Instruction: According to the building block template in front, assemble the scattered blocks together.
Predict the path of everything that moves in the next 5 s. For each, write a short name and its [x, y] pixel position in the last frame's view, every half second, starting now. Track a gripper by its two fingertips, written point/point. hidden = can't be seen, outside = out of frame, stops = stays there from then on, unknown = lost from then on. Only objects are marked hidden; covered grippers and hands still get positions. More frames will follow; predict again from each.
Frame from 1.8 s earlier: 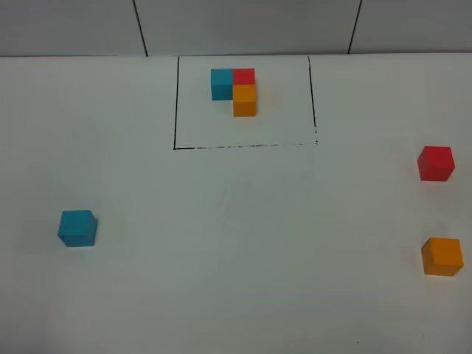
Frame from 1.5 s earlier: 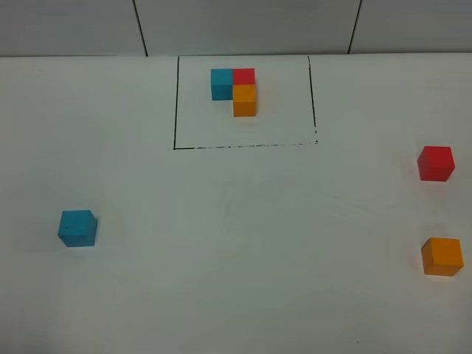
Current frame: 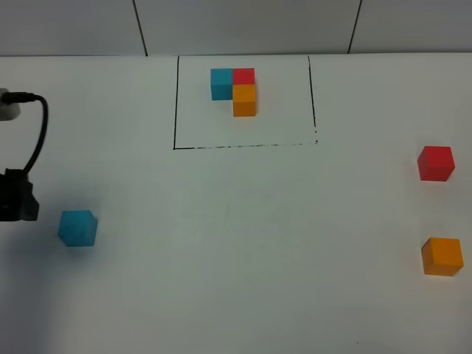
blue cube: [77, 228] [77, 228] [77, 228] [77, 228] [80, 217] [143, 175] [197, 157] [225, 155] [231, 162] [232, 167] [232, 167]
left gripper: [29, 218]/[0, 217] [80, 222]/[22, 220] [96, 228]/[33, 227] [99, 233]/[50, 233] [94, 223]/[59, 210] [148, 188]/[135, 168] [193, 175]/[196, 151] [219, 174]/[227, 150] [227, 180]/[232, 157] [228, 184]/[233, 161] [231, 182]/[233, 154]

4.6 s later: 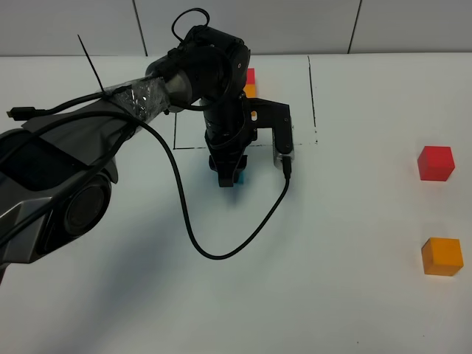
left gripper: [228, 184]/[233, 161] [229, 179]/[231, 151] [176, 134]/[167, 115] [98, 111]/[80, 100] [4, 142]/[0, 128] outside outside outside outside outside outside

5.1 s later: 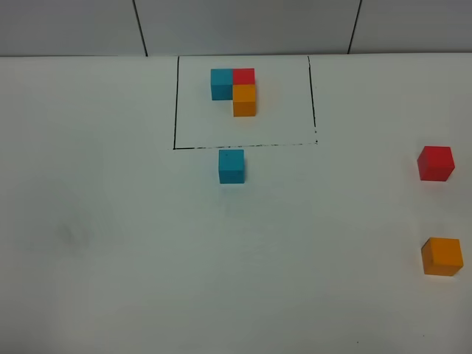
right gripper: outside outside outside outside outside outside [398, 156]/[456, 147] [403, 168]/[460, 160] [403, 170]/[458, 163] [412, 170]/[453, 164] [419, 170]/[447, 165]

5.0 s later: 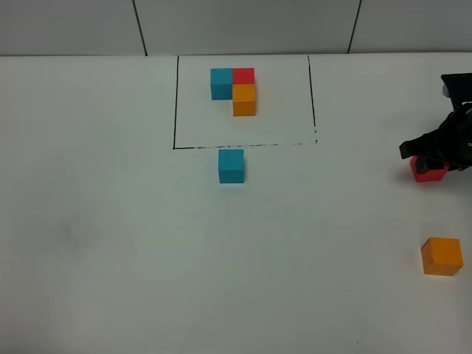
red cube: [428, 164] [417, 160] [325, 164] [287, 164] [275, 165] [263, 166] [261, 166] stops
right gripper: [420, 170]/[448, 165] [403, 163]/[432, 161] [331, 177]/[333, 154] [294, 175]/[292, 153] [281, 176]/[280, 154] [268, 177]/[268, 156] [266, 177]/[266, 155] [263, 177]/[264, 155] stops

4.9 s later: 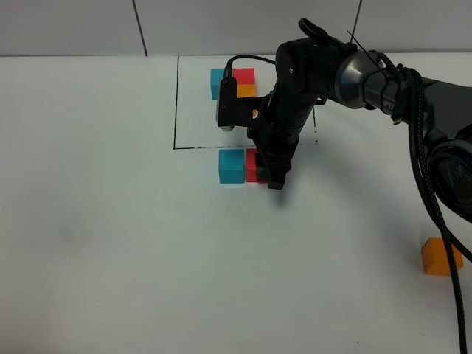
right gripper: [262, 178]/[263, 156] [261, 179]/[261, 156] [260, 179]/[261, 156] [260, 179]/[261, 156] [266, 178]/[266, 154] [272, 177]/[271, 151] [282, 163]/[285, 140] [351, 181]/[392, 160] [415, 223]/[458, 216] [418, 248]/[471, 247] [417, 255]/[471, 254]

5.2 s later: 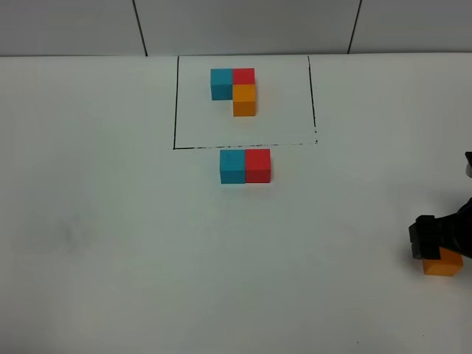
orange cube: [442, 257] [442, 257] [442, 257] [441, 258] [425, 262] [345, 235] [277, 207] [257, 200] [257, 198] [258, 195] [258, 195]
right gripper: [419, 257]/[471, 255] [416, 267]/[471, 265] [415, 274]/[469, 273] [420, 273]/[459, 272] [406, 279]/[443, 278] [326, 254]/[362, 253] [260, 227]/[294, 224] [241, 220]/[274, 217] [242, 218]/[273, 215] [243, 214]/[273, 211] [243, 214]/[273, 211]

